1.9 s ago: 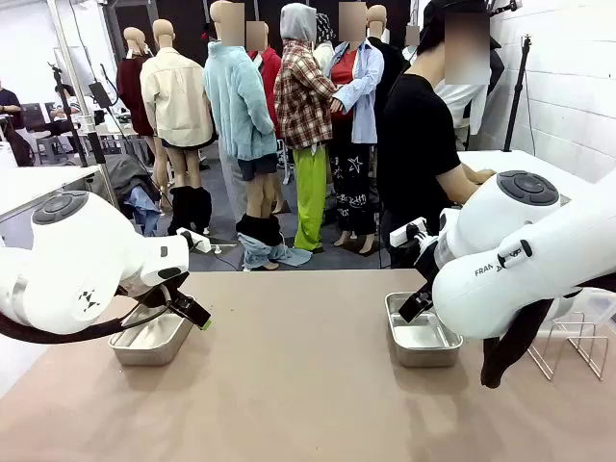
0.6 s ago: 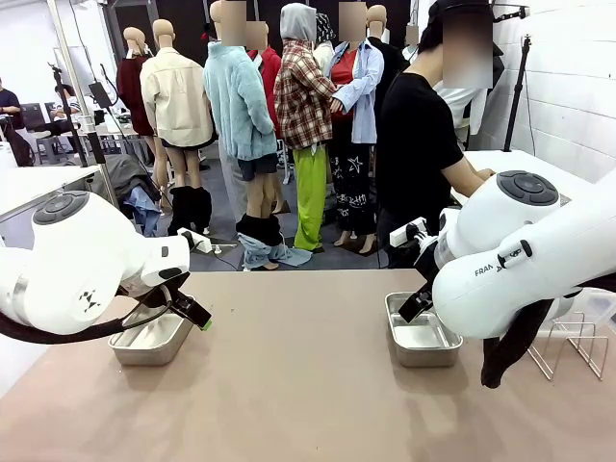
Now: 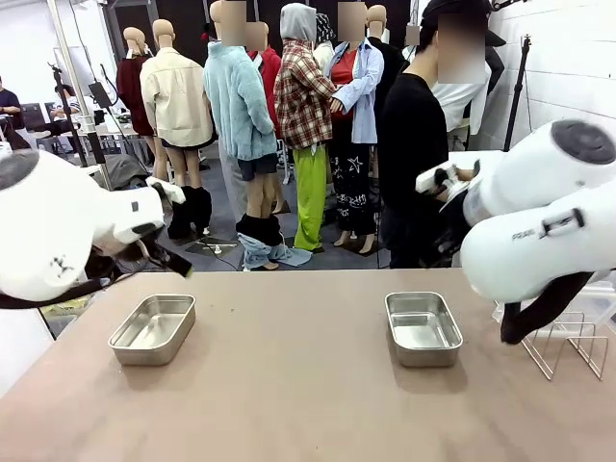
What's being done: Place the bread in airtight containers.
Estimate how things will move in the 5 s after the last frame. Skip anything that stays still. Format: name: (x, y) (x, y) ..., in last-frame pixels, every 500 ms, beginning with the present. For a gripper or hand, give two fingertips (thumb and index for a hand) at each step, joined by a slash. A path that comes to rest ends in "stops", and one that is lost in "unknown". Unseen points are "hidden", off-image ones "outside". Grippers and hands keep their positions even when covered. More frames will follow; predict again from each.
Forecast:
perforated metal tray: hidden (486, 186) (484, 194) (447, 197) (395, 206) (353, 217) (333, 230) (328, 238) (314, 243) stops
golden croissant: hidden (491, 185) (474, 189) (433, 193) (383, 203) (345, 213) (325, 226) (318, 234) (305, 239) stops
golden croissant: hidden (486, 178) (490, 183) (459, 189) (413, 199) (381, 213) (369, 227) (364, 234) (352, 237) stops
metal tongs: hidden (488, 192) (461, 195) (416, 199) (361, 205) (318, 210) (295, 220) (286, 227) (271, 234) stops
hand on the left: outside (504, 200)/(509, 209) (450, 202)/(451, 211) (397, 199)/(396, 209) (342, 205)/(339, 213) (298, 211)/(291, 216) (272, 218)/(262, 224) (261, 228)/(252, 234) (242, 236)/(235, 241) (235, 241)/(229, 246) (239, 239)/(232, 245)
hand on the right: (471, 176)/(480, 176) (471, 173)/(481, 173) (497, 175)/(508, 178) (477, 184)/(488, 186) (435, 198)/(443, 200) (410, 215)/(418, 219) (403, 234)/(413, 238) (401, 238)/(410, 242) (391, 237)/(400, 242) stops
robot's left gripper: (189, 273)/(157, 257) (137, 250)/(102, 238) (120, 260)/(85, 250) stops
robot's right gripper: (463, 239)/(428, 260) (589, 189)/(538, 200) outside/(574, 216) stops

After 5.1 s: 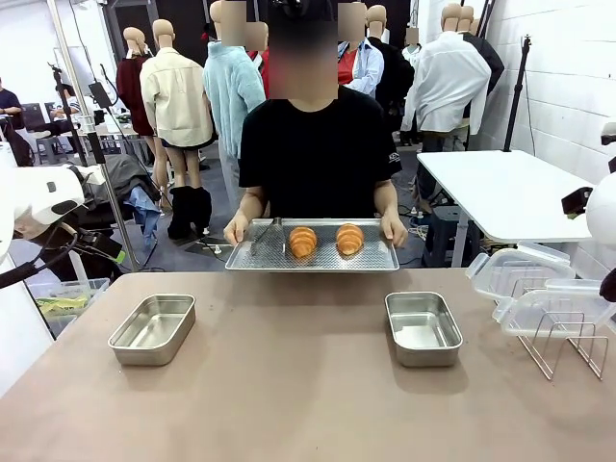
perforated metal tray: (314, 244) (326, 241) (331, 237) (332, 236) (335, 237) (335, 234) stops
golden croissant: (302, 242) (314, 237) (319, 233) (321, 232) (321, 233) (321, 230) stops
golden croissant: (349, 239) (361, 235) (365, 232) (366, 231) (367, 231) (368, 228) stops
metal tongs: (270, 237) (282, 231) (286, 228) stops
hand on the left: (240, 239)/(233, 244) (252, 234)/(245, 239) (257, 230)/(251, 235) (259, 228)/(252, 234) stops
hand on the right: (390, 237)/(398, 243) (399, 231)/(408, 238) (402, 229)/(410, 235) (402, 231)/(411, 236) (403, 229)/(413, 236) (404, 221)/(413, 230) (403, 217)/(411, 227) (400, 217)/(409, 226) (400, 217)/(410, 227) (400, 219)/(409, 228) (398, 222)/(408, 229)
robot's left gripper: (122, 260)/(86, 250) (121, 242)/(84, 230) (116, 257)/(76, 249) (129, 277)/(88, 276) (135, 281)/(95, 281) (143, 301)/(102, 304) (158, 312)/(119, 316) (154, 317)/(115, 321) (142, 318)/(109, 322) (131, 322)/(118, 324) (126, 321)/(123, 321)
robot's right gripper: outside/(574, 214) (574, 144)/(524, 155) (501, 190)/(457, 199) (493, 257)/(446, 261) (480, 272)/(435, 272) (475, 298)/(430, 298) (472, 324)/(428, 322) (465, 323)/(422, 322) (464, 325)/(425, 323) (454, 326)/(437, 326) (447, 323)/(445, 323)

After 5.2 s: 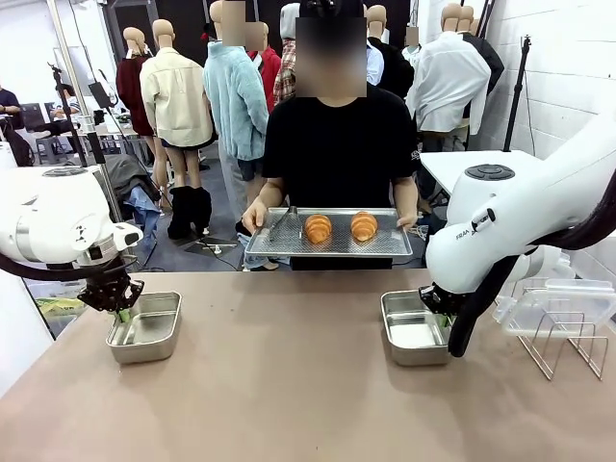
stainless steel container: (145, 327) (145, 327) (145, 327) (152, 313) (161, 296) (169, 283) stops
stainless steel container: (417, 328) (417, 328) (417, 328) (416, 308) (415, 283) (414, 264) (413, 269) stops
perforated metal tray: (330, 232) (328, 236) (326, 238) (325, 241) (324, 244) (322, 247) (322, 247) (325, 249) (333, 250) (339, 249) (342, 248)
golden croissant: (318, 228) (314, 233) (313, 234) (313, 237) (313, 242) (313, 245) (324, 239) (362, 234) (400, 246) (404, 261) (407, 273)
golden croissant: (363, 226) (360, 229) (358, 230) (358, 233) (359, 236) (359, 239) (358, 239) (359, 240) (365, 241) (371, 240) (374, 240)
metal tongs: (286, 223) (282, 229) (280, 230) (287, 226) (296, 220) (304, 217) (314, 219) (345, 216) (362, 216) (334, 217) (310, 218)
hand on the left: (259, 224)/(252, 232) (263, 219)/(246, 227) (288, 220)/(266, 228) (299, 215)/(277, 225) (304, 209)/(283, 221) (309, 205)/(290, 218) (316, 207)/(302, 220) (343, 202)/(332, 219) (361, 201)/(351, 221) (335, 204)/(325, 222) (313, 207)/(302, 223)
robot's left gripper: (126, 321)/(123, 321) (126, 320)/(123, 321) (126, 320)/(123, 321) (138, 308)/(135, 308) (149, 278)/(146, 278) (156, 276)/(153, 276) stops
robot's right gripper: (448, 324)/(445, 323) (448, 323)/(445, 323) (448, 323)/(445, 323) (445, 310)/(442, 310) (446, 258)/(443, 258) (444, 263)/(441, 263) stops

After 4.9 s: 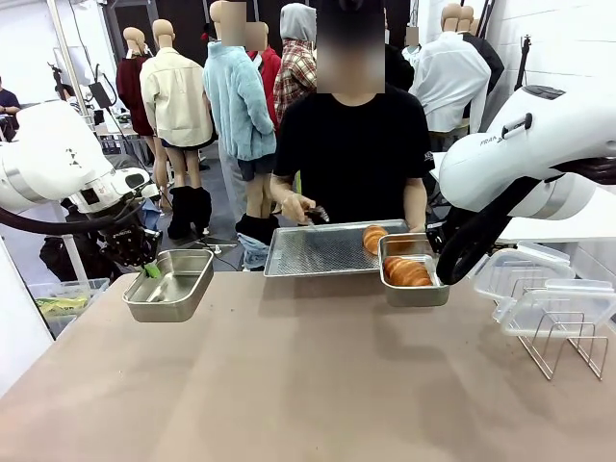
stainless steel container: (413, 269) (413, 269) (413, 269) (412, 277) (409, 296) (407, 316) (405, 327) stops
perforated metal tray: (344, 248) (336, 248) (328, 248) (325, 248) (327, 247) (330, 245) (333, 245) stops
golden croissant: (407, 273) (407, 273) (407, 273) (406, 281) (403, 300) (400, 319) (398, 330) stops
golden croissant: (375, 240) (368, 240) (360, 240) (356, 239) (359, 239) (362, 238) (365, 238) stops
metal tongs: (311, 218) (306, 220) (302, 222) (301, 224) (305, 226) (309, 228) (312, 230) (314, 232) stops
hand on the left: (314, 206)/(303, 222) (309, 210)/(299, 226) (304, 213)/(294, 231) (303, 216)/(293, 233) (308, 216)/(296, 233) (313, 217)/(299, 233) (316, 218)/(300, 233) (317, 221)/(301, 234) stops
hand on the right: (408, 231)/(418, 236) (401, 231)/(411, 236) (393, 231)/(404, 236) (390, 232)/(401, 236) (393, 233)/(404, 237) (397, 234)/(407, 238) (399, 235)/(410, 239) stops
robot's right gripper: (445, 266)/(442, 266) (445, 266)/(442, 266) (445, 266)/(442, 266) (444, 267)/(441, 267) (439, 304)/(436, 303) (434, 326)/(431, 325) (445, 321)/(425, 316) (463, 295)/(423, 288) (479, 254)/(435, 250) stops

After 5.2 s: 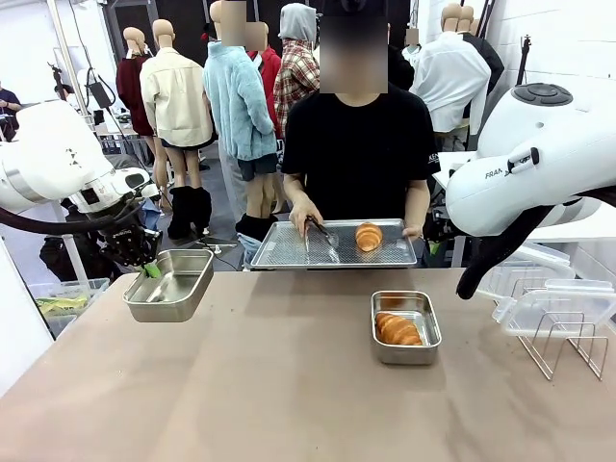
stainless steel container: (169, 286) (169, 286) (169, 286) (169, 286) (169, 286) (169, 286) (169, 286) (169, 286) (169, 286) (169, 286) (177, 315)
perforated metal tray: (335, 244) (336, 244) (337, 245) (336, 246) (337, 245) (340, 247) (335, 248) (323, 247) (311, 246) (318, 245) (329, 244)
golden croissant: (368, 237) (368, 237) (355, 236) (288, 226) (204, 227) (175, 267) (164, 285) (165, 286) (166, 288) (166, 288) (172, 315)
metal tongs: (317, 233) (323, 226) (332, 216) (279, 207) (209, 209) (195, 216) (240, 206) (269, 213) (298, 220) (305, 222) (320, 222)
hand on the left: (321, 222)/(302, 236) (326, 215)/(311, 229) (331, 203)/(321, 220) (286, 200)/(270, 209) (232, 203)/(211, 200) (218, 211)/(195, 208) (252, 200)/(229, 203) (274, 206)/(258, 215) (295, 213)/(287, 228) (301, 214)/(293, 230) (316, 214)/(306, 229)
hand on the right: (402, 233)/(413, 238) (403, 233)/(413, 238) (403, 233)/(414, 238) (403, 233)/(413, 238) (402, 232)/(413, 237) (403, 231)/(413, 236) (397, 232)/(408, 236) (386, 232)/(397, 236) (375, 232)/(386, 237) (383, 231)/(394, 236) (396, 233)/(406, 237)
robot's left gripper: (156, 277)/(153, 277) (156, 277)/(153, 277) (156, 277)/(153, 277) (156, 277)/(153, 277) (156, 277)/(153, 277) (156, 277)/(153, 277) (156, 277)/(153, 277) (156, 277)/(153, 277) (156, 277)/(153, 277) (156, 277)/(153, 278) (164, 306)/(161, 306)

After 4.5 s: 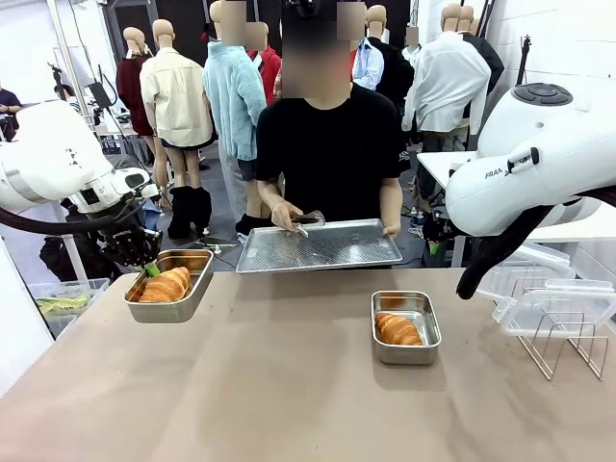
stainless steel container: (169, 286) (177, 315) (180, 320) (182, 324) stops
perforated metal tray: (318, 245) (329, 244) (330, 244) (330, 242) (331, 241) (354, 237) (390, 218) (422, 197) hidden hidden hidden
golden croissant: (166, 288) (172, 315) (176, 322) (178, 326) stops
metal tongs: (305, 222) (320, 222) (322, 224) (322, 224) (321, 222) (353, 222) (393, 210) (426, 196) hidden hidden hidden
hand on the left: (301, 214)/(293, 230) (316, 214)/(306, 229) (318, 214)/(308, 230) (317, 213)/(308, 229) (315, 212)/(305, 228) (334, 213)/(331, 228) (373, 206)/(372, 216) (414, 193)/(410, 204) (450, 193)/(449, 203) outside outside
hand on the right: (383, 231)/(394, 236) (396, 233)/(406, 237) (398, 233)/(408, 237) (397, 231)/(408, 236) (396, 229)/(406, 234) (404, 211)/(416, 216) (421, 193)/(433, 195) (427, 178)/(440, 179) outside outside outside
robot's left gripper: (156, 277)/(153, 278) (164, 306)/(161, 306) (166, 314)/(163, 315) (170, 311)/(161, 313) (169, 289)/(143, 295) (152, 270)/(118, 273) (152, 271)/(118, 274) (152, 271)/(117, 274) (130, 269)/(95, 273) stops

